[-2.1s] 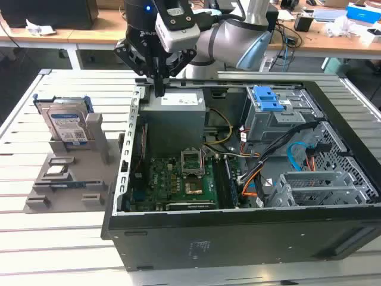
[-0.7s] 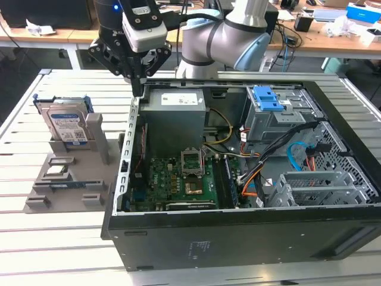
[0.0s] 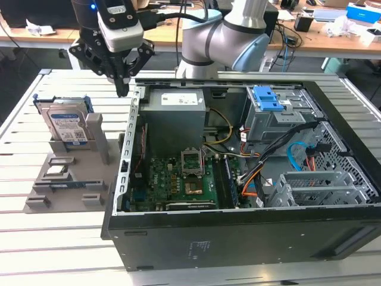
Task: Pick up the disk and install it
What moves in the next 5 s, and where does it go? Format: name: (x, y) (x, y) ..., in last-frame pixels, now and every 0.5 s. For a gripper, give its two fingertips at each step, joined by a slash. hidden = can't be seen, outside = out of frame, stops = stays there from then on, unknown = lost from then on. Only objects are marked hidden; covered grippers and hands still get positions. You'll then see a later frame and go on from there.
gripper: (124, 93)/(124, 93) (116, 93)/(115, 93) (106, 93)/(106, 93) (95, 93)/(95, 93) (85, 93)/(84, 93) (75, 93)/(75, 93) (67, 93)/(67, 93) (56, 93)/(56, 93) (44, 93)/(44, 93) (36, 93)/(36, 93) (29, 93)/(29, 93)

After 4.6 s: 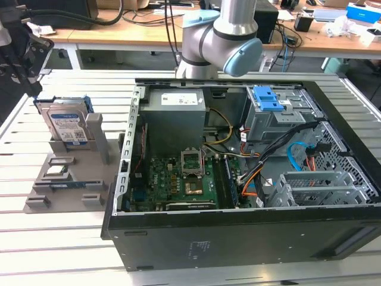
gripper: (35, 93)/(35, 93) (28, 93)/(27, 93) (20, 93)/(20, 93) (12, 93)/(12, 93) (6, 93)/(5, 93) stops

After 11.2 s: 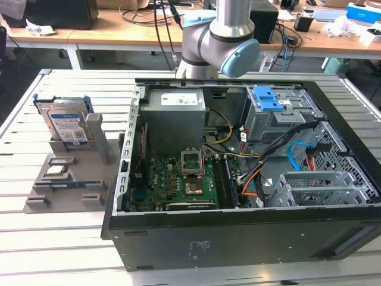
gripper: outside outside outside outside outside outside outside (2, 85)/outside (4, 83)/outside (11, 83)/outside (16, 82)/(4, 99)

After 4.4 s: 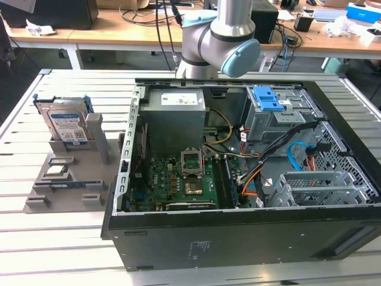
gripper: (10, 83)/outside (15, 82)/(3, 99) (19, 82)/(8, 99) (22, 84)/(11, 101) (24, 87)/(13, 104) (26, 88)/(15, 105) (27, 89)/(16, 106) (28, 91)/(17, 108) (29, 92)/(19, 109) (31, 95)/(21, 112) (38, 95)/(28, 112)

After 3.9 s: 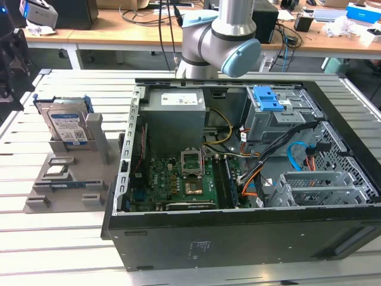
gripper: (29, 92)/(18, 109) (30, 94)/(20, 111) (36, 96)/(27, 112) (44, 92)/(35, 108) (51, 89)/(43, 104) (55, 92)/(47, 107) (57, 95)/(50, 110) (61, 100)/(55, 115) (64, 104)/(57, 119) (66, 109)/(60, 123) (66, 110)/(60, 124)

